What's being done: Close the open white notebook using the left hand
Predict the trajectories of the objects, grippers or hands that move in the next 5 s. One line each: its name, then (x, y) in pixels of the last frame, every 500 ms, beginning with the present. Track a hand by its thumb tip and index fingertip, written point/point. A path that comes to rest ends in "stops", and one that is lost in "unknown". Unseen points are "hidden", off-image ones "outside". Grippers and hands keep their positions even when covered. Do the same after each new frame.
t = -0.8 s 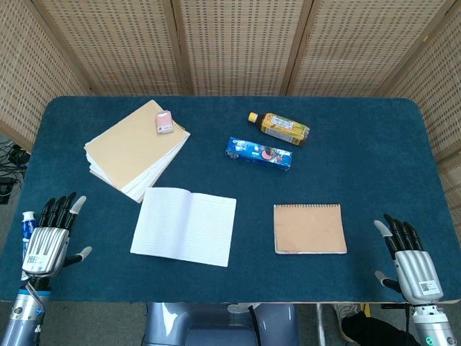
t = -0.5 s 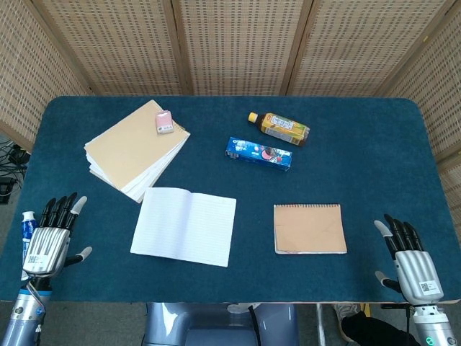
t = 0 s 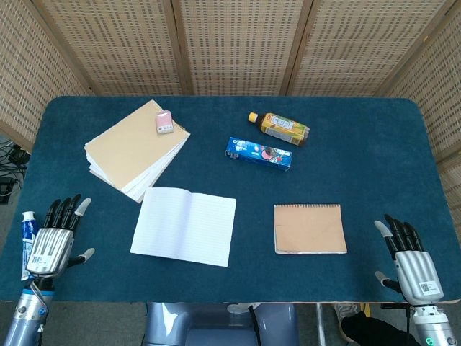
white notebook with orange stripe: (184, 226) (184, 226) (184, 226) (184, 226) (184, 226) (186, 224) (190, 218) (194, 214) (205, 215) (209, 220) (209, 221)
left robot hand: (94, 249)/(89, 199) (119, 262)/(128, 214) (132, 260)/(146, 216) (140, 258)/(155, 215) (146, 256)/(160, 213) (147, 251)/(161, 211) (148, 241)/(163, 209) (154, 237)/(173, 206) (166, 237)/(188, 208) (170, 241)/(193, 209) (141, 245)/(153, 203)

